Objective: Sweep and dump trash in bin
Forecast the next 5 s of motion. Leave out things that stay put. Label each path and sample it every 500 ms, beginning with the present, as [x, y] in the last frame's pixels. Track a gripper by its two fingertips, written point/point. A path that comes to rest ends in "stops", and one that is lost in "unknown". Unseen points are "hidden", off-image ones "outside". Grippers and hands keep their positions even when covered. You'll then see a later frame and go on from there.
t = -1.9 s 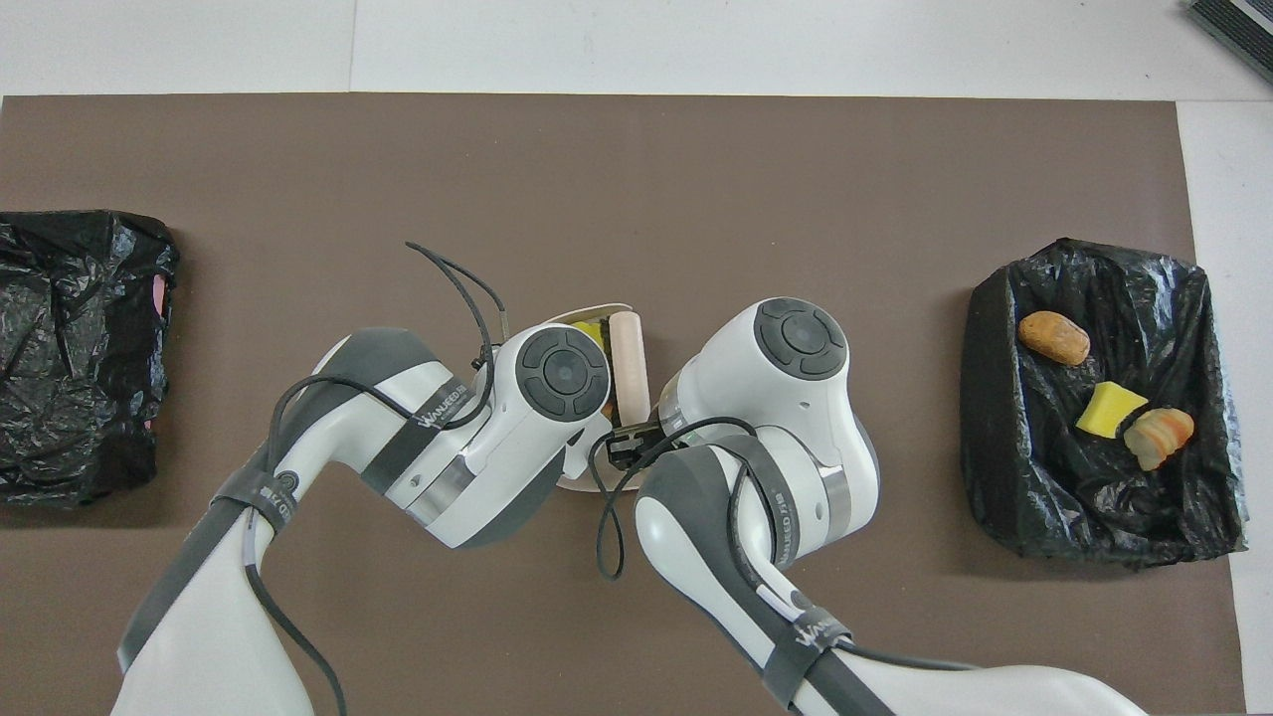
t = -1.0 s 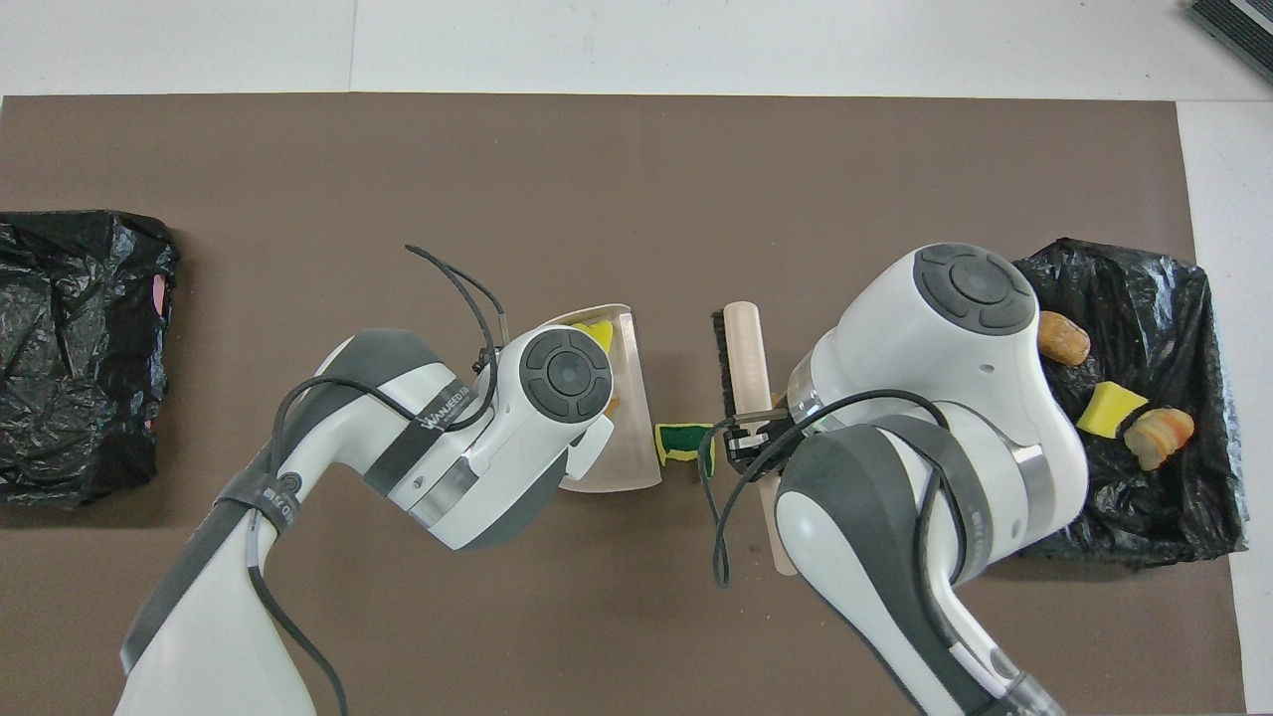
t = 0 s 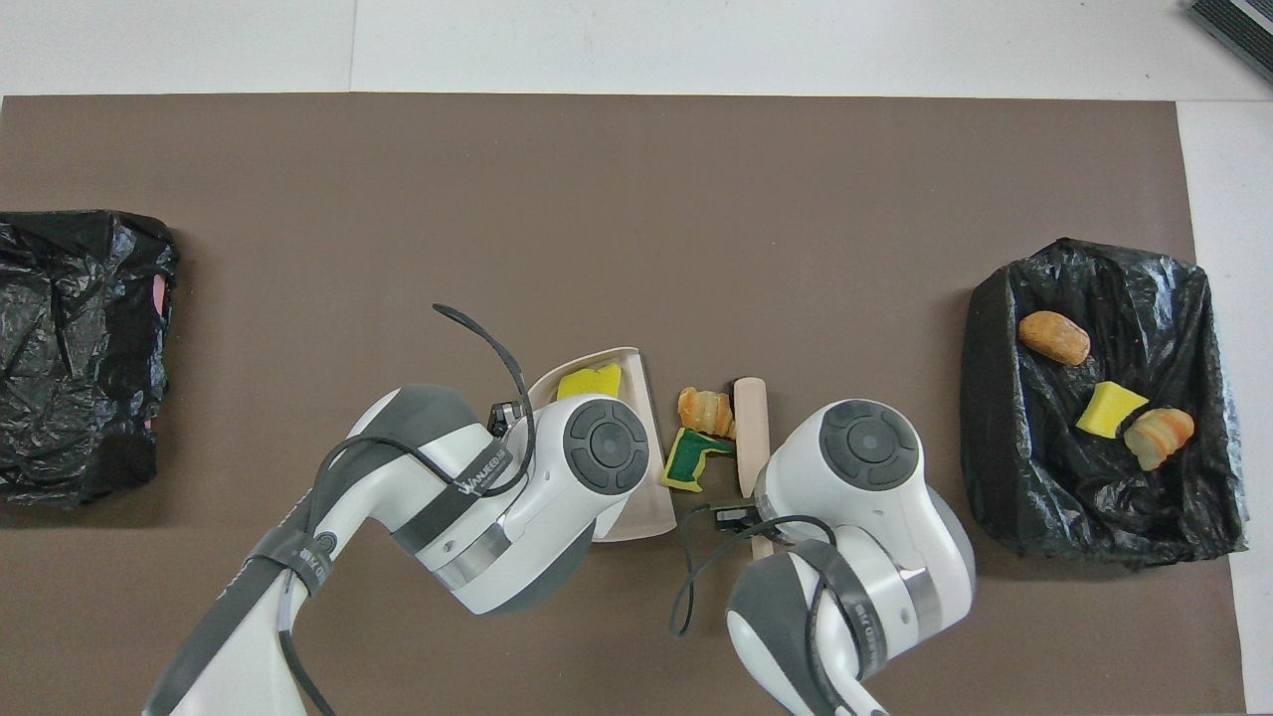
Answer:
beige dustpan: [589, 450] [577, 453] [575, 453] [574, 452] [561, 440] [491, 402] [298, 339] [88, 298] hidden hidden hidden
beige hand brush: [758, 497] [677, 511] [661, 518] [702, 517] [751, 511] [738, 521] [665, 564] [603, 605] [585, 614] [575, 618] [571, 621]
yellow sponge piece: [589, 384] [580, 387] [575, 389] [568, 392] [554, 379] [483, 341] [286, 279] [64, 243] hidden hidden hidden
yellow and green sponge piece: [692, 459] hidden hidden hidden hidden hidden [319, 378] [105, 344] hidden hidden [4, 396]
golden pastry piece: [706, 410] [647, 408] [622, 410] [615, 410] [600, 400] [530, 365] [339, 301] [119, 261] hidden hidden hidden
striped croissant piece: hidden hidden hidden hidden hidden hidden [290, 339] [74, 312] hidden hidden [28, 334]
robot's left gripper: [500, 480]/[495, 454] [491, 486]/[486, 460] [488, 487]/[483, 461] [488, 486]/[483, 460] [470, 466]/[464, 439] [403, 440]/[397, 412] [199, 382]/[189, 352] outside outside outside outside
robot's right gripper: [768, 527]/[749, 527] [672, 547]/[653, 547] [660, 556]/[641, 556] [718, 549]/[698, 550] [771, 540]/[750, 543] [751, 556]/[730, 558] [675, 603]/[653, 604] [618, 661]/[596, 662] [599, 660]/[579, 661] [600, 657]/[559, 660] [641, 636]/[554, 637]

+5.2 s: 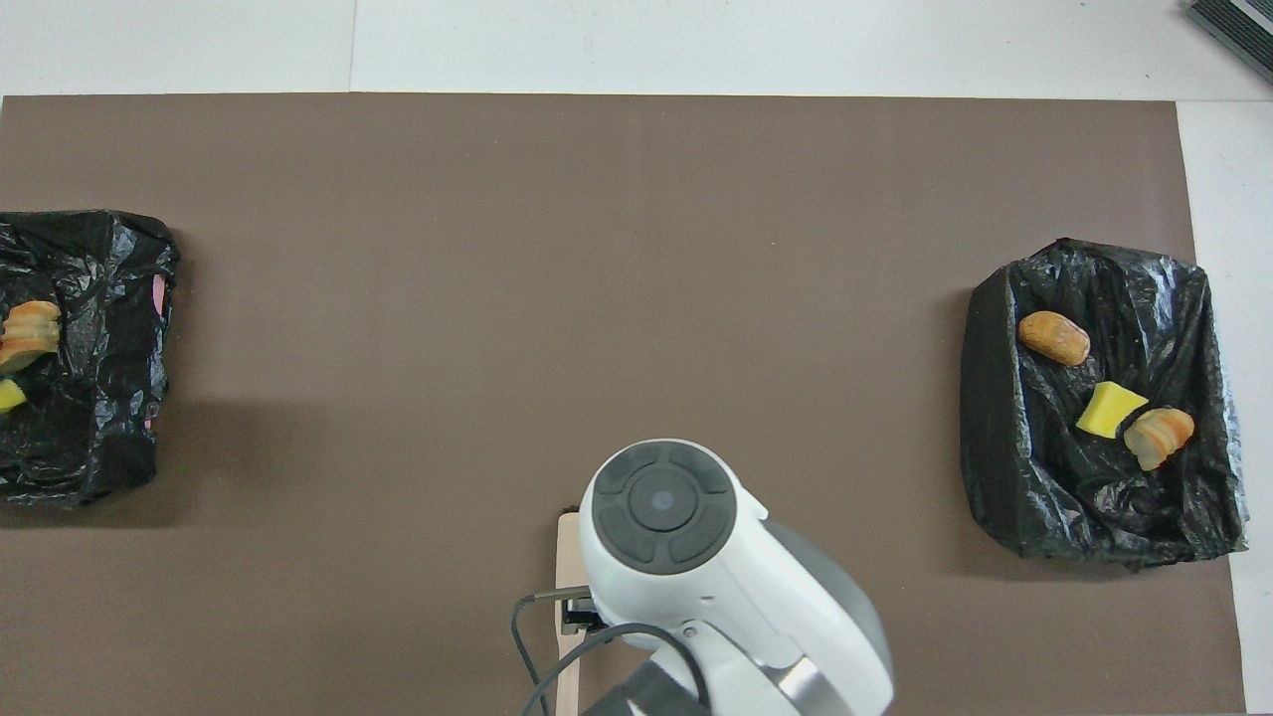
beige dustpan: hidden hidden hidden [10, 288] [148, 291] [272, 282] [385, 260] [455, 243] [500, 224] [537, 226] [567, 253]
robot's left gripper: outside outside outside outside [4, 317]/outside [161, 335]/[148, 306] [314, 339]/[290, 319] [416, 316]/[387, 304] [478, 294]/[449, 288] [523, 291]/[495, 287] [559, 318]/[532, 314]
robot's right gripper: [700, 617]/[605, 624] [830, 530]/[730, 549] [973, 453]/[875, 488] [1087, 412]/[983, 445] [1204, 377]/[1091, 391] [1197, 369]/[1089, 363] [1196, 370]/[1088, 363] [1212, 359]/[1103, 350] [1233, 361]/[1125, 348] [1222, 360]/[1114, 349] [1222, 360]/[1114, 349]

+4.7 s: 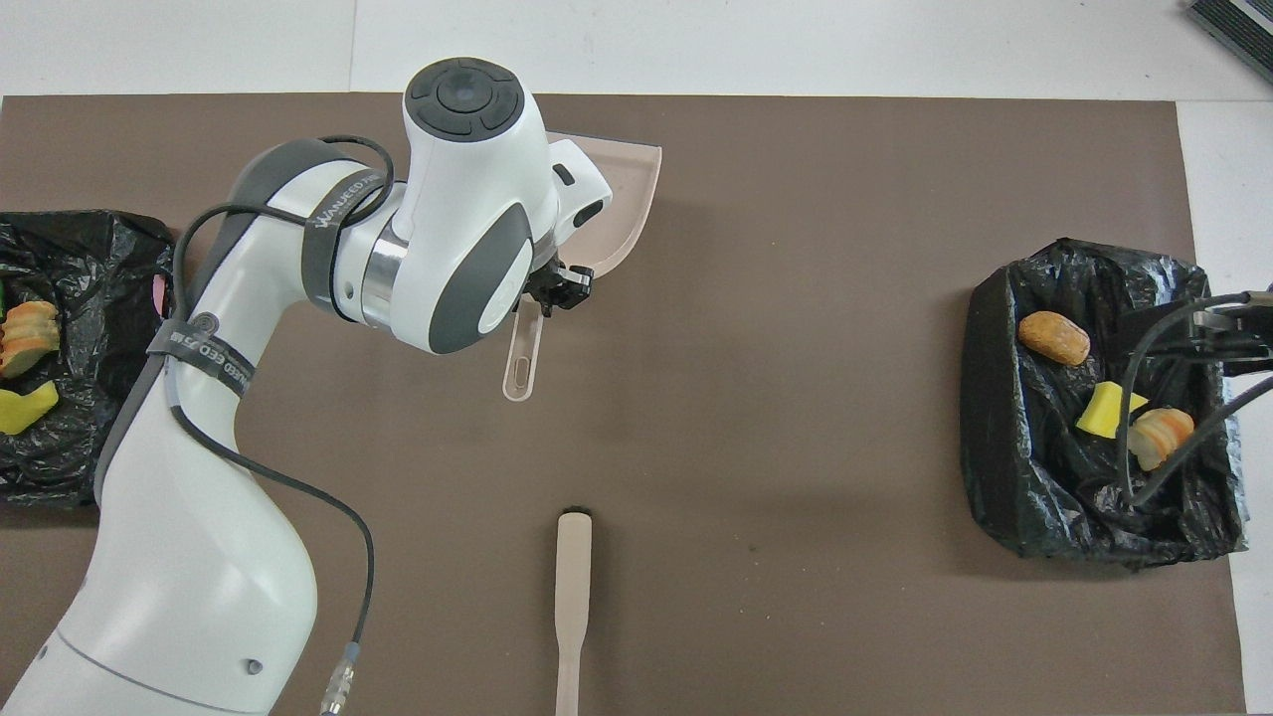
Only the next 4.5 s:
beige dustpan: [559, 237] [575, 268] [587, 276] [590, 282] stops
robot's left gripper: [546, 306]/[519, 301] [569, 332]/[543, 328] [588, 336]/[563, 334] [593, 346]/[568, 344] [600, 347]/[562, 343] [597, 326]/[520, 323] [430, 303]/[337, 309] [158, 335]/[45, 336] [65, 353]/outside [68, 336]/outside

